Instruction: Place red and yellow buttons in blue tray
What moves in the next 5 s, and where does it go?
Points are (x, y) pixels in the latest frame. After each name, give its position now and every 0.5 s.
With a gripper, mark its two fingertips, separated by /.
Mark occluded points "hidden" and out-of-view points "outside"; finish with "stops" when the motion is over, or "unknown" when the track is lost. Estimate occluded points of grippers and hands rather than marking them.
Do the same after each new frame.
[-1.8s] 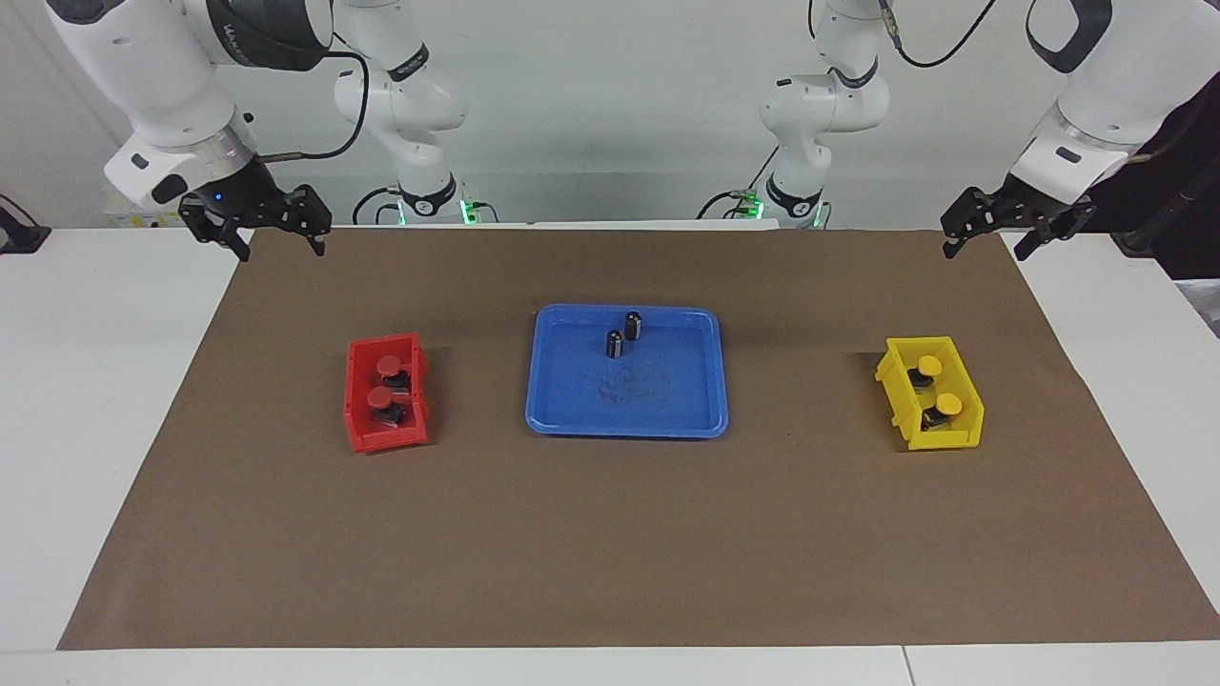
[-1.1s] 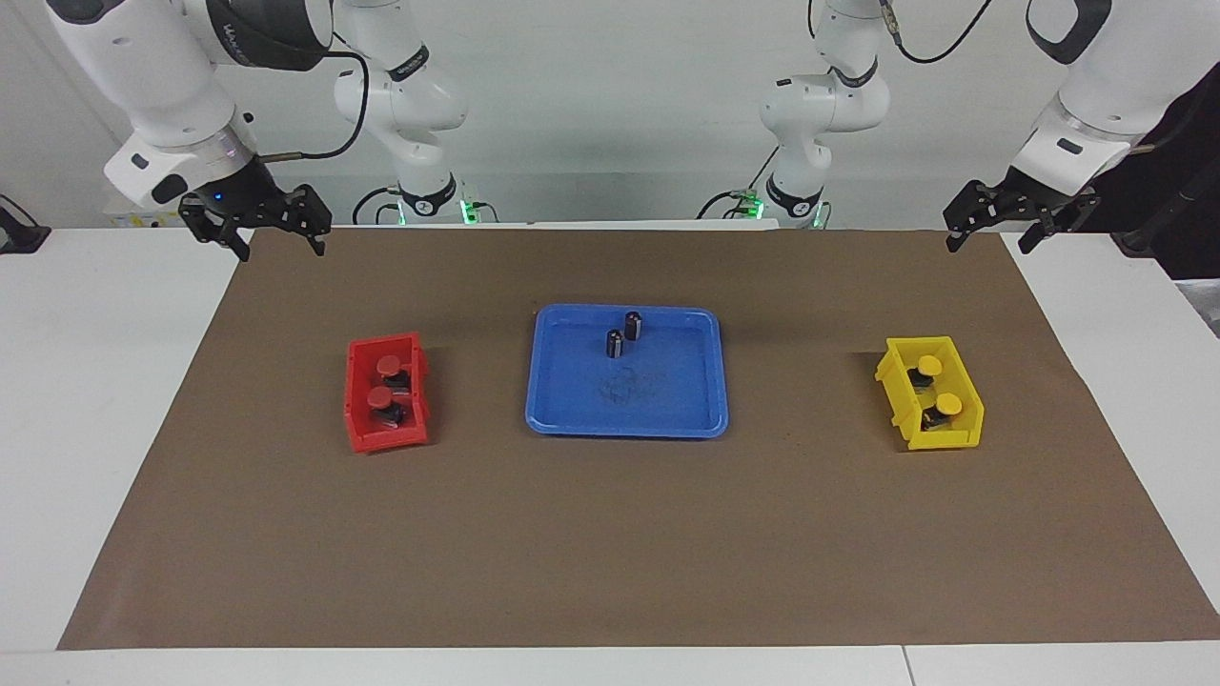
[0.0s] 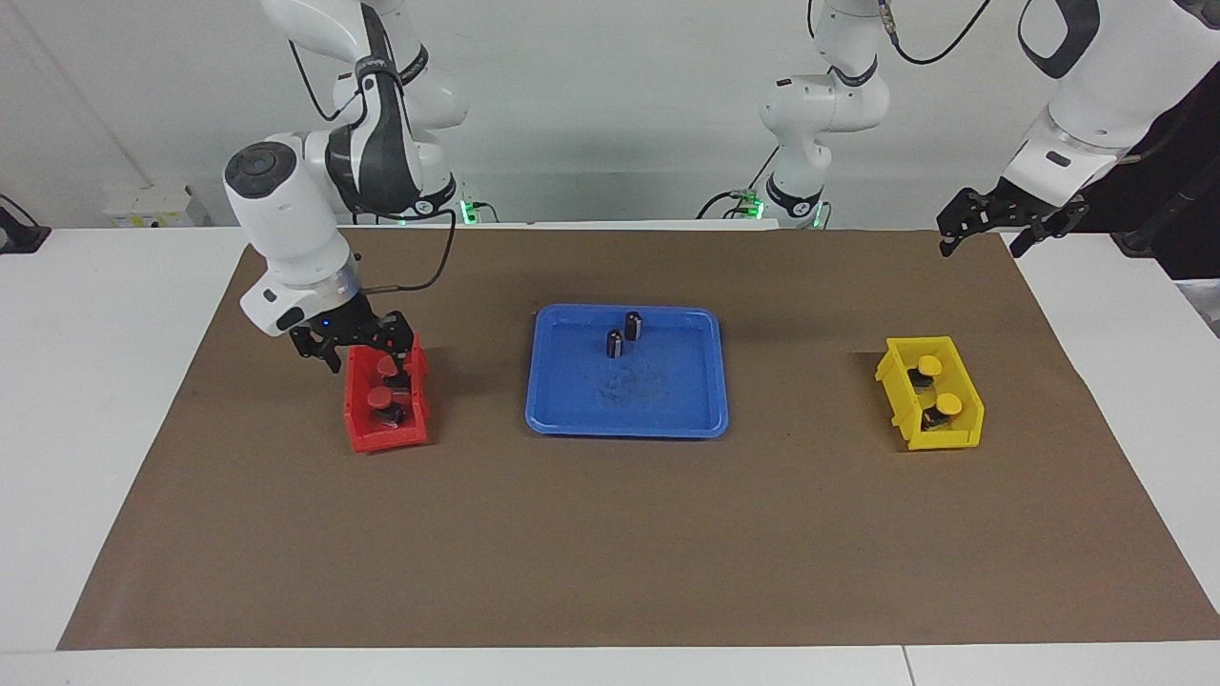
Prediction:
red push button: (383, 406) (383, 406) (383, 406) (380, 399) (406, 382) (561, 369) (618, 375) stops
robot's left gripper: (949, 251)/(1014, 252) (944, 254)/(1008, 254) (942, 256)/(1005, 256) (940, 257)/(1003, 258) (939, 257)/(1003, 257) (939, 259)/(1002, 259) (944, 258)/(1006, 257) (951, 292)/(1011, 290) (939, 386)/(977, 384) (934, 407)/(970, 405) (939, 410)/(962, 409)
robot's right gripper: (338, 368)/(397, 365) (356, 403)/(400, 402) (365, 405)/(404, 404) (371, 402)/(395, 402) (377, 377)/(403, 377) (560, 364)/(584, 369) (620, 371)/(642, 375) (609, 374)/(635, 379) (521, 363)/(569, 371) (374, 335)/(423, 332) (348, 363)/(393, 353)

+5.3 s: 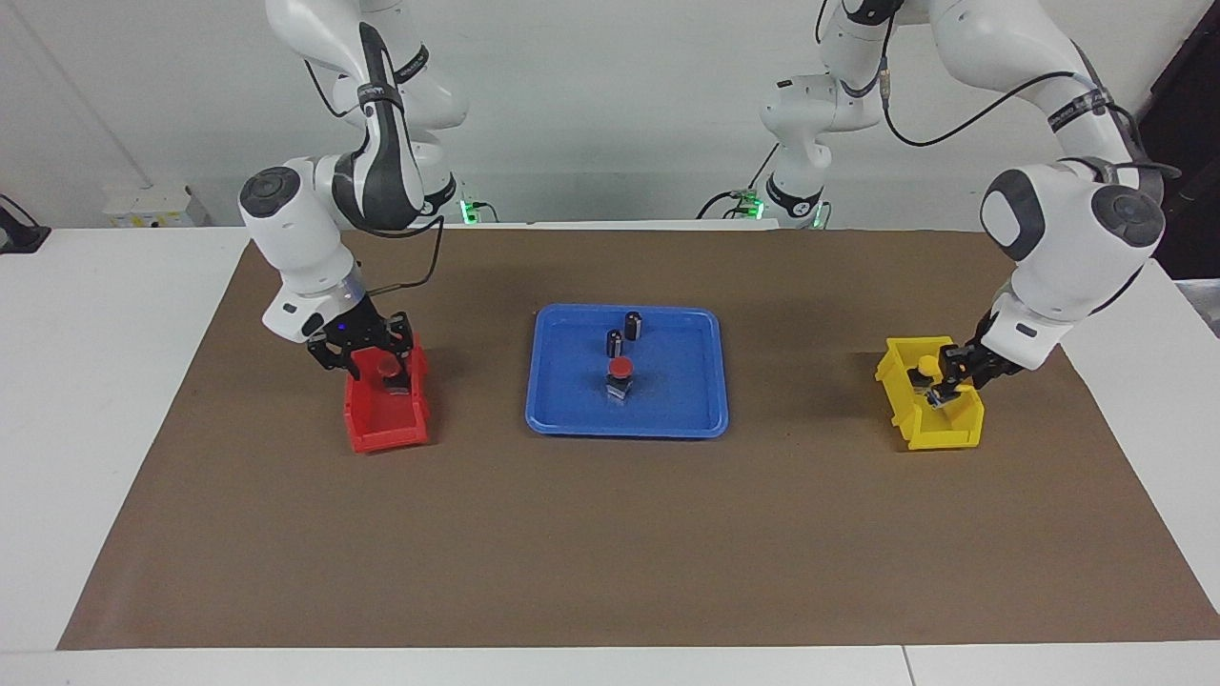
red push button: (393, 375) (393, 375) (393, 375) (393, 375) (392, 372) (387, 356) (537, 364) (554, 379) stops
yellow push button: (947, 389) (787, 365) (685, 365) (668, 377) (658, 372) stops
yellow push button: (925, 373) (925, 373) (925, 373) (925, 373) (925, 373) (925, 373) (925, 373) (925, 373) (925, 373) (930, 366) (903, 349)
robot's left gripper: (950, 387)/(974, 384) (753, 354)/(778, 350) (679, 368)/(702, 366) (655, 375)/(677, 372) (649, 373)/(688, 366) (803, 370)/(853, 361) (921, 372)/(978, 366) (927, 376)/(972, 373) (914, 375)/(954, 372) (927, 373)/(949, 371) (913, 354)/(936, 350)
robot's right gripper: (359, 377)/(402, 366) (366, 375)/(406, 366) (368, 373)/(407, 364) (371, 371)/(405, 364) (377, 369)/(400, 364) (371, 351)/(397, 346) (527, 354)/(552, 353) (543, 371)/(566, 371) (541, 375)/(567, 374) (492, 366)/(546, 370) (326, 265)/(390, 276)

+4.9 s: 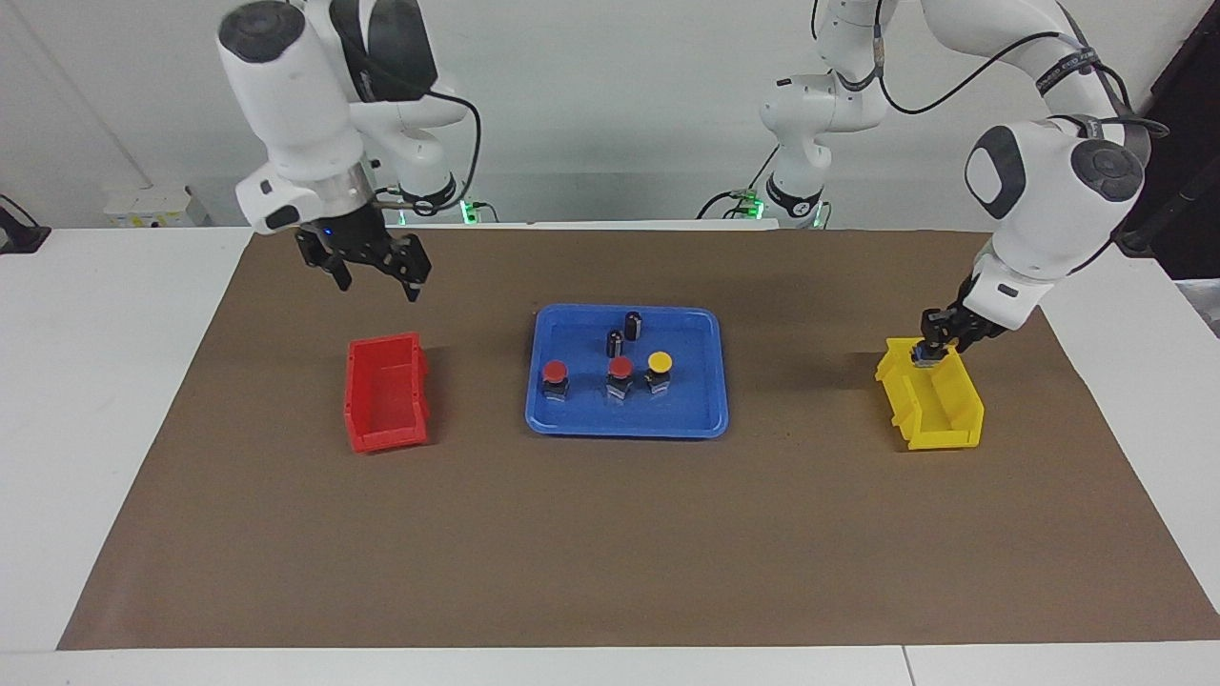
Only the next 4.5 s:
yellow push button: (932, 349) (739, 352) (690, 362) (701, 369) stops
robot's left gripper: (931, 353)/(955, 350) (725, 354)/(748, 350) (679, 366)/(701, 363) (692, 374)/(713, 370) (684, 366)/(730, 357) (762, 335)/(819, 326) (887, 315)/(947, 307) (923, 271)/(986, 269) (942, 265)/(1005, 264) (943, 264)/(1007, 264)
robot's right gripper: (346, 285)/(409, 295) (249, 240)/(316, 248) (244, 250)/(310, 255) (245, 250)/(313, 253) (250, 250)/(318, 252) (257, 251)/(325, 252) (271, 250)/(339, 249) stops

